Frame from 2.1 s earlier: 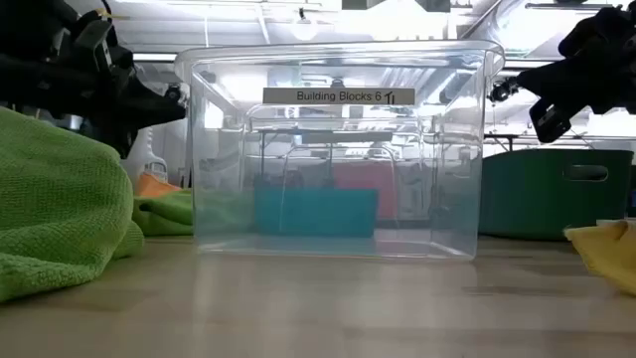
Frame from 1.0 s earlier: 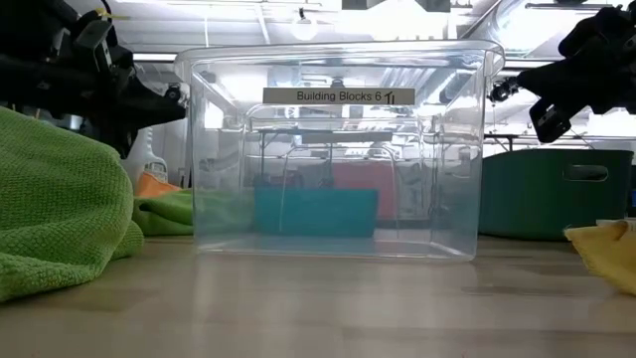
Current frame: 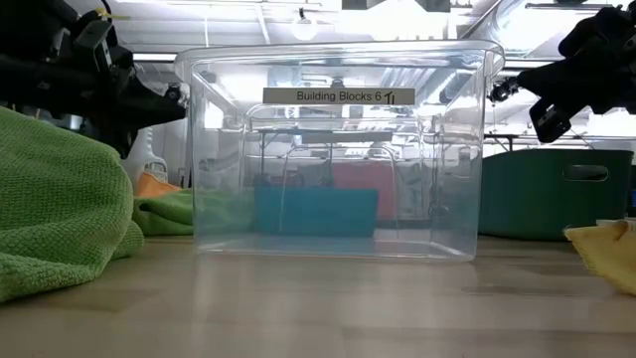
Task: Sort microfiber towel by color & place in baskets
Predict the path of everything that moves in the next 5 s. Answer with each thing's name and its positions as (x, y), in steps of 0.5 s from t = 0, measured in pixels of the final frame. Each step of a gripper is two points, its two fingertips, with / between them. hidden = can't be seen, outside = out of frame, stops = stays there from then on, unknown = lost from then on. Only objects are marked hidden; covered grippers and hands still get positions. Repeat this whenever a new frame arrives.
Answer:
green microfiber towel: (191, 213) (191, 213) (191, 213) (191, 213) (191, 213) (191, 213) (188, 211) (195, 175) (278, 81) (311, 140) (312, 177)
robot's left gripper: (184, 113)/(184, 113) (184, 113)/(184, 113) (175, 67)/(175, 67) outside (135, 151)/(145, 145) (128, 187)/(144, 187) (130, 220)/(140, 224) (185, 109)/(185, 109) outside (316, 58)/(316, 58) (333, 132)/(333, 132)

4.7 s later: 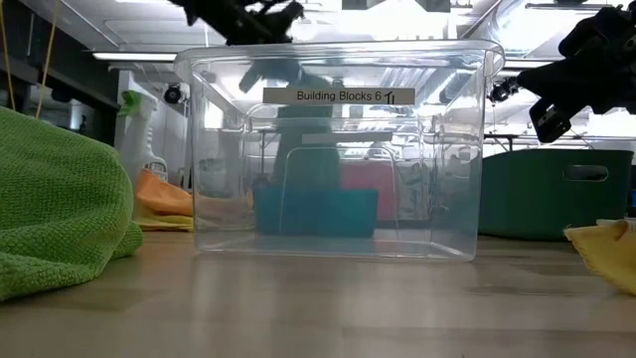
green microfiber towel: (308, 167) (315, 183) (321, 199) (324, 205) stops
green microfiber towel: hidden hidden hidden hidden hidden hidden hidden hidden hidden (425, 52) (335, 89)
robot's left gripper: (310, 85)/(310, 85) (333, 135)/(333, 135) (316, 118)/(323, 104) (298, 33)/(303, 7) outside outside outside outside outside outside outside
robot's right gripper: (521, 79)/(521, 79) (521, 79)/(521, 79) (521, 79)/(521, 79) (509, 46)/(509, 46) outside outside/(479, 5) outside outside outside outside (338, 15)/(338, 15)

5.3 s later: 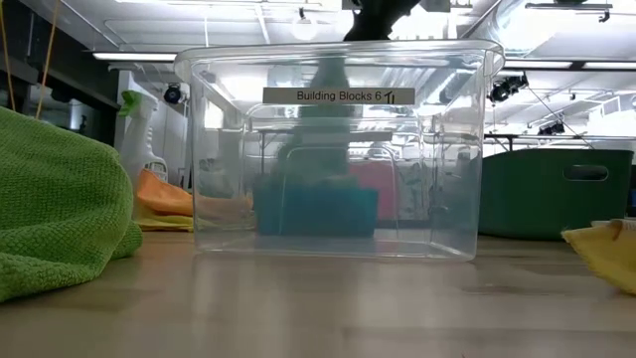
green microfiber towel: (316, 141) (352, 139) (315, 159) (316, 174) (316, 177) stops
green microfiber towel: (56, 207) (56, 207) (56, 207) (56, 207) (56, 206) (56, 206) (56, 205) (55, 184) (102, 60) (294, 55) (305, 124)
robot's left gripper: outside outside outside outside outside (77, 49)/outside (30, 134)/outside (5, 156)/outside outside outside (308, 86)/(308, 86)
robot's right gripper: (341, 53)/(341, 53) (336, 49)/(336, 49) (317, 100)/(317, 100) (325, 148)/(327, 152) (345, 100)/(353, 117) (412, 100)/(415, 116) (443, 93)/(448, 112) (447, 95)/(453, 115) (431, 90)/(437, 110) (404, 71)/(415, 94) (411, 55)/(423, 76)

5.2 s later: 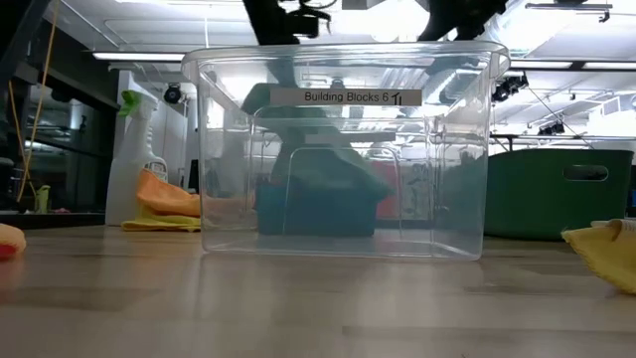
green microfiber towel: (324, 205) (324, 205) (324, 205) (324, 205) (324, 205) (324, 205) (324, 205) (324, 205) (308, 207) (294, 209) (287, 209)
green microfiber towel: (316, 183) (311, 190) (310, 191) (310, 192) (310, 194) (310, 195) (310, 197) (310, 198) (296, 199) (284, 200) (278, 200)
green microfiber towel: (310, 151) (285, 141) (319, 139) (322, 153) (314, 171) (311, 183) (315, 185) (320, 188) (306, 189) (293, 190) (293, 189)
teal basket: (315, 212) (315, 212) (315, 212) (315, 212) (315, 212) (315, 212) (315, 212) (315, 212) (301, 212) (287, 212) (280, 212)
robot's left gripper: (291, 93)/(291, 93) (286, 79)/(286, 79) (355, 88)/(355, 88) (345, 104)/(345, 104) (280, 182)/(280, 182) (318, 162)/(318, 162) (306, 160)/(309, 161) (351, 140)/(355, 139) (320, 208)/(324, 209) (321, 215)/(326, 216) (324, 166)/(328, 166)

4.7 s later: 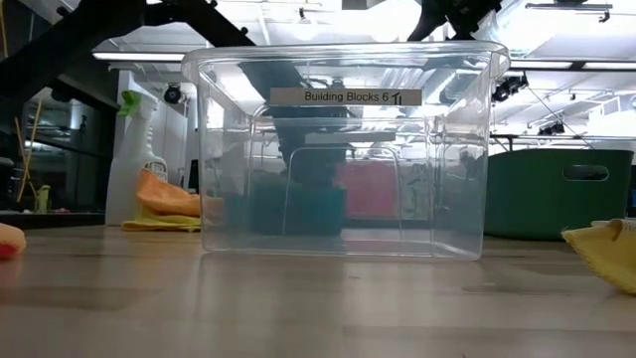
robot's left gripper: (313, 215)/(318, 217) (324, 140)/(329, 140) (347, 148)/(356, 145) (351, 172)/(358, 174) (343, 182)/(343, 182) (316, 144)/(316, 144) (296, 199)/(296, 199) (306, 188)/(311, 187) (304, 149)/(311, 146) (267, 111)/(275, 104) (177, 154)/(182, 155)
robot's right gripper: (406, 47)/(422, 68) (406, 47)/(422, 67) (407, 50)/(425, 69) (408, 51)/(426, 70) (408, 51)/(426, 69) (408, 53)/(427, 70) (409, 53)/(428, 70) (408, 52)/(428, 70) (408, 52)/(428, 70) (408, 52)/(428, 70) (395, 67)/(415, 83)

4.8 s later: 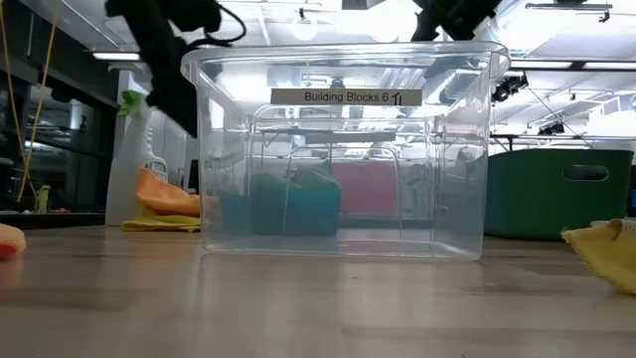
orange microfiber towel: (185, 200) (185, 201) (183, 200) (181, 200) (193, 171) (256, 72) (343, 57) (434, 66) (433, 66) (454, 63) (500, 90)
robot's left gripper: (197, 137)/(206, 133) (151, 180)/(151, 189) (154, 166)/(150, 176) (144, 173)/(142, 180) (182, 122)/(182, 122) outside outside outside outside outside (337, 22)/(343, 14)
robot's right gripper: (404, 59)/(424, 76) (389, 74)/(409, 90) (387, 72)/(407, 89) (388, 73)/(409, 90) (389, 75)/(410, 91) (393, 13)/(407, 38) outside outside/(470, 1) (419, 3)/(428, 27) (426, 10)/(426, 12) (486, 54)/(487, 54)

